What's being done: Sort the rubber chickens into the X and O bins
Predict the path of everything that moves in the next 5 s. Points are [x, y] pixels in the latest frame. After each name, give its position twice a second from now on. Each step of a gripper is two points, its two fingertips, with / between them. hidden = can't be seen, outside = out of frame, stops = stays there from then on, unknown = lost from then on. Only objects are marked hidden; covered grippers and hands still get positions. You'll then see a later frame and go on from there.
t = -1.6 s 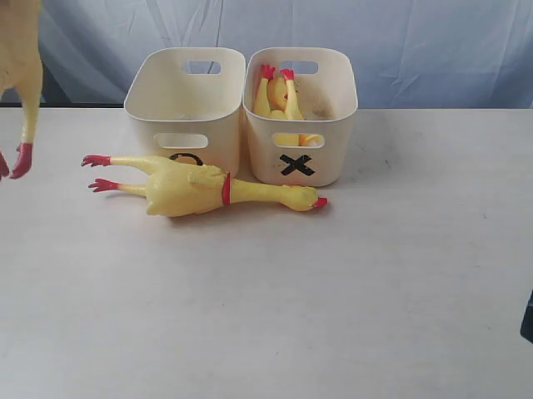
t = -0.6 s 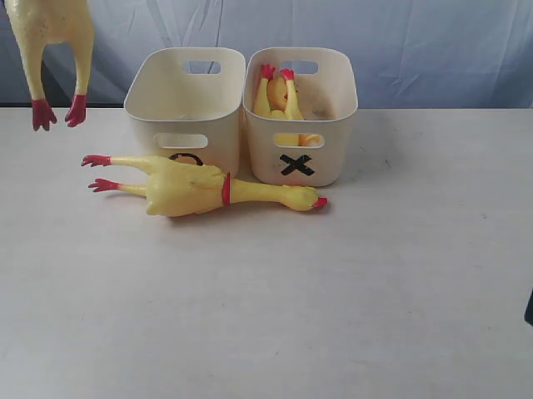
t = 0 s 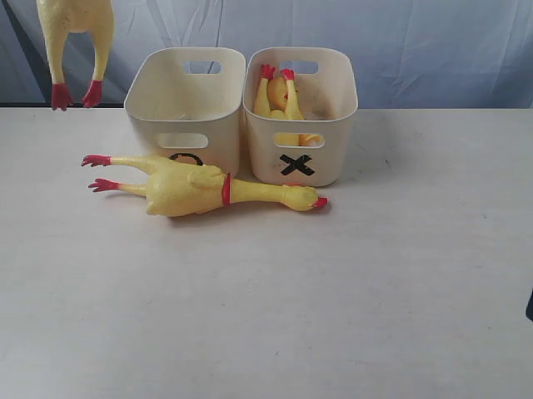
yellow rubber chicken: [75, 12] [84, 9] [93, 6] [102, 6] [111, 7] [121, 12] [139, 30] [158, 49] [173, 65] [193, 83] [204, 93]
robot's left gripper: outside outside outside outside outside outside outside outside [189, 0]/[200, 4] [191, 4]/[211, 10] [192, 7]/[215, 10]
robot's right gripper: [527, 300]/[527, 300] [527, 300]/[527, 300] [527, 300]/[527, 300] [527, 298]/[528, 298] [529, 295]/[529, 295] [530, 292]/[530, 292] [530, 291]/[530, 291] [530, 291]/[530, 291] [531, 286]/[531, 285] outside outside

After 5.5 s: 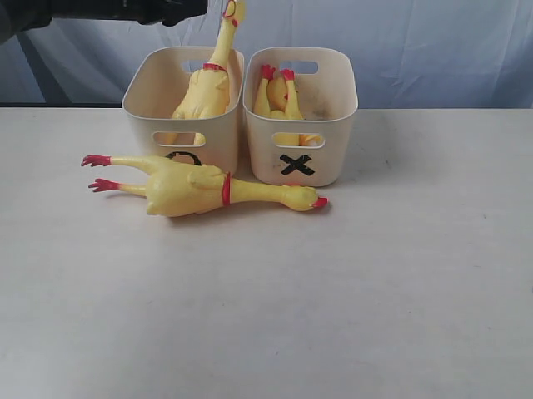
robot's left gripper: [192, 1]/[207, 7] [191, 47]/[191, 47] [168, 54]/[168, 54] [151, 86]/[151, 86] [138, 141]/[138, 141] [158, 190]/[158, 190] [180, 238]/[180, 238] [184, 234]/[184, 235] [189, 234]/[189, 234] [151, 208]/[152, 208] [84, 218]/[84, 218]
robot's right gripper: outside outside [530, 291]/[530, 291] [528, 299]/[528, 299] outside outside [498, 269]/[498, 269] [488, 318]/[488, 318] [448, 262]/[448, 262] [365, 194]/[365, 194] [275, 160]/[275, 160]

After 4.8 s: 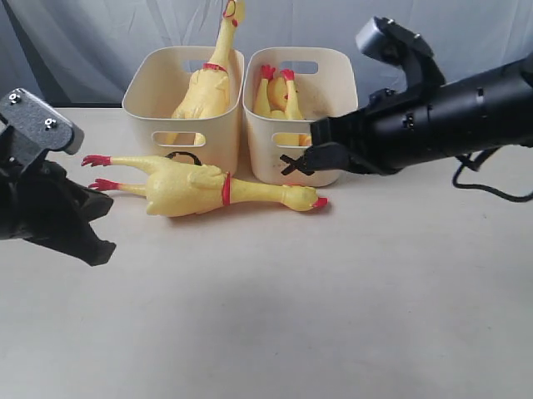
robot's left gripper: [106, 205]/[107, 205] [56, 241]/[56, 241] [43, 244]/[43, 244] [42, 244]/[43, 244] [42, 244]/[43, 245] [43, 245]/[43, 245] [46, 249]/[47, 249] stops
robot's right gripper: [308, 160]/[308, 160] [238, 173]/[238, 173] [237, 175]/[237, 175] [237, 188]/[237, 188] [235, 207]/[235, 207] [245, 184]/[245, 185] [256, 195]/[256, 196] [262, 186]/[263, 220] [261, 190]/[260, 217] [254, 186]/[254, 221] [259, 183]/[259, 217]

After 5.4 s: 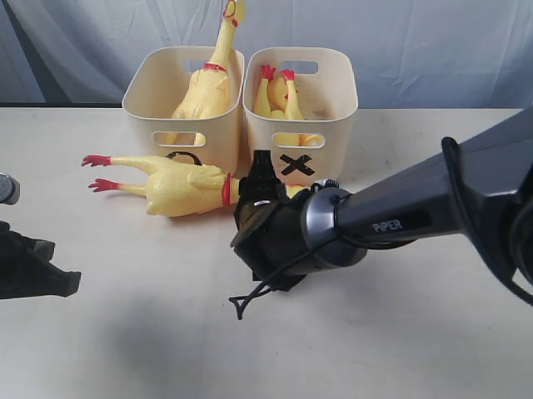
yellow rubber chicken: [198, 188] [198, 188] [198, 188] [198, 188] [198, 188] [198, 187] [198, 187] [197, 187] [190, 187] [178, 184] [159, 172]
robot's right gripper: [258, 189]/[258, 223] [250, 182]/[250, 215] [254, 189]/[254, 221] [257, 183]/[257, 215] [262, 185]/[262, 216] [265, 170]/[263, 201] [261, 179]/[260, 210] [262, 185]/[262, 200] [258, 184]/[259, 197] [246, 172]/[247, 185] [232, 163]/[232, 175]

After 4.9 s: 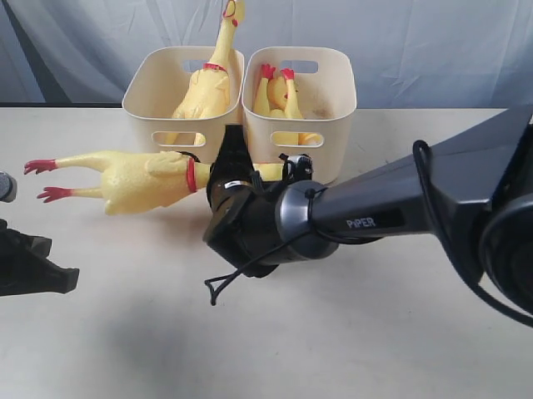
yellow rubber chicken: [160, 179] [155, 145] [154, 114] [161, 80] [168, 65] [167, 54] [161, 36] [159, 34] [160, 42] [162, 51] [162, 57]
robot's right gripper: [230, 169]/[230, 181] [225, 133]/[227, 147] [230, 88]/[232, 103] [239, 45]/[243, 60] [234, 4]/[242, 17] outside outside outside outside outside outside

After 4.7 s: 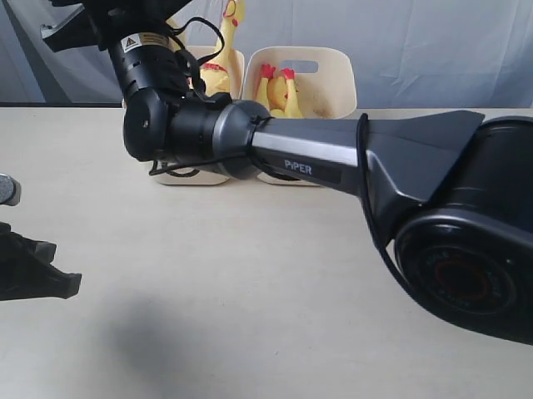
yellow rubber chicken: [162, 55] [162, 60] [162, 64] [161, 69] [159, 75] [157, 80] [155, 82] [155, 84] [156, 85] hidden hidden
robot's right gripper: outside outside outside outside outside outside outside [134, 13]/[146, 11] [115, 16]/[162, 9] outside outside

